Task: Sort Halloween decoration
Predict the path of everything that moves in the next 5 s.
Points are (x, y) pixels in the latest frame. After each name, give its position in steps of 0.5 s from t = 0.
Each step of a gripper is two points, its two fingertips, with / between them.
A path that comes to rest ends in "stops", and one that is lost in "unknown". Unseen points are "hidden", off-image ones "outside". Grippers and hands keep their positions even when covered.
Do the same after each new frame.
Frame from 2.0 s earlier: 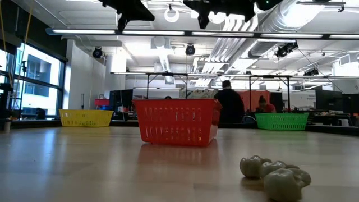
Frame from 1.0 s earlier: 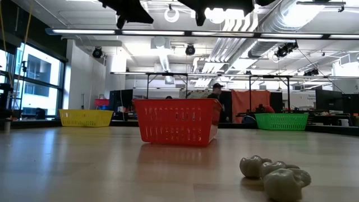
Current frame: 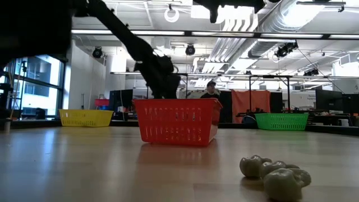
robot's left gripper: (173, 114)/(179, 109) (173, 127)/(177, 125) (181, 123)/(181, 122) (167, 106)/(167, 107) (155, 57)/(155, 57) (145, 35)/(145, 35) (147, 28)/(147, 28) (148, 24)/(148, 24) stops
robot's right gripper: outside outside/(189, 2) outside/(189, 3) (190, 2)/(191, 10) (196, 27)/(199, 33) (198, 73)/(198, 74) (197, 120)/(197, 120) (194, 119)/(194, 119) (194, 127)/(194, 127) (181, 120)/(181, 120) (191, 111)/(191, 111)

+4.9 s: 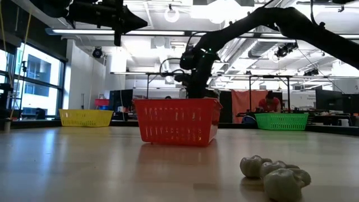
robot's left gripper: (148, 24)/(148, 24) (148, 24)/(148, 24) (148, 24)/(148, 24) (148, 24)/(148, 24) (148, 24)/(148, 24) (149, 27)/(149, 27) (169, 53)/(169, 53) (173, 97)/(174, 96) (172, 116)/(175, 114) (174, 122)/(178, 123) (177, 127)/(179, 129)
robot's right gripper: (189, 109)/(189, 109) (188, 124)/(188, 124) (183, 127)/(183, 127) (188, 128)/(188, 128) (182, 126)/(182, 126) (189, 94)/(189, 94) (205, 36)/(205, 36) (230, 15)/(230, 15) (230, 27)/(230, 27) (226, 23)/(226, 23) (226, 23)/(226, 23)

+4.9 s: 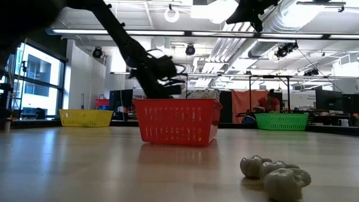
robot's left gripper: (173, 127)/(175, 128) (178, 129)/(180, 130) (175, 128)/(177, 128) (176, 129)/(177, 130) (176, 130)/(177, 130) (177, 130)/(177, 130) (177, 129)/(177, 129) (183, 114)/(184, 114) (165, 75)/(167, 71) (142, 18)/(143, 11) (133, 7)/(135, 0)
robot's right gripper: (226, 23)/(226, 23) (226, 23)/(226, 23) (226, 23)/(226, 23) (226, 23)/(226, 23) (226, 23)/(226, 23) (226, 23)/(226, 23) (226, 23)/(226, 23) (227, 24)/(227, 24) (210, 60)/(210, 61) (192, 99)/(195, 103) (191, 125)/(192, 126)

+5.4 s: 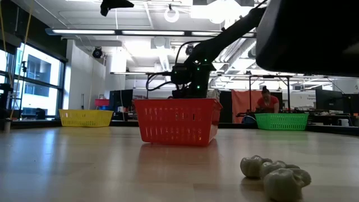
robot's left gripper: (134, 6)/outside (133, 6)/outside (132, 7)/(134, 0) (129, 13)/(131, 5) (127, 11)/(129, 4) (126, 13)/(128, 6) (126, 14)/(127, 7) stops
robot's right gripper: (192, 130)/(193, 130) (194, 131)/(195, 130) (195, 131)/(195, 131) (197, 128)/(197, 128) (184, 113)/(184, 113) (179, 101)/(179, 101) (180, 99)/(180, 99) (192, 117)/(192, 118) (192, 123)/(191, 123) (192, 128)/(190, 127) (193, 128)/(192, 128)

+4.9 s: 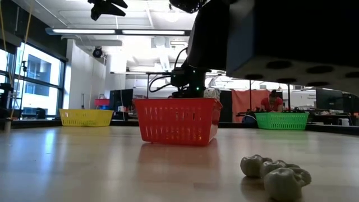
robot's right gripper: (193, 128)/(192, 128) (192, 128)/(192, 128) (191, 128)/(191, 128) (190, 126)/(191, 126) (192, 124)/(192, 124) (192, 116)/(192, 116) (191, 123)/(198, 125) (194, 129)/(202, 130) (196, 130)/(202, 130) (194, 130)/(200, 131) (195, 134)/(200, 134)

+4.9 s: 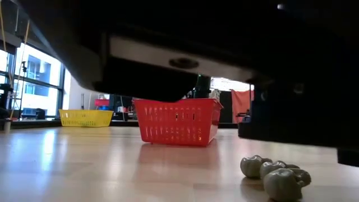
robot's right gripper: (195, 133)/(200, 134) (198, 134)/(198, 134) (198, 130)/(198, 130) (196, 116)/(196, 116) (196, 122)/(198, 123) (199, 128)/(199, 127) (205, 133)/(203, 132) (203, 134)/(202, 133) (203, 134)/(202, 133) (200, 129)/(199, 129) (198, 124)/(198, 124)

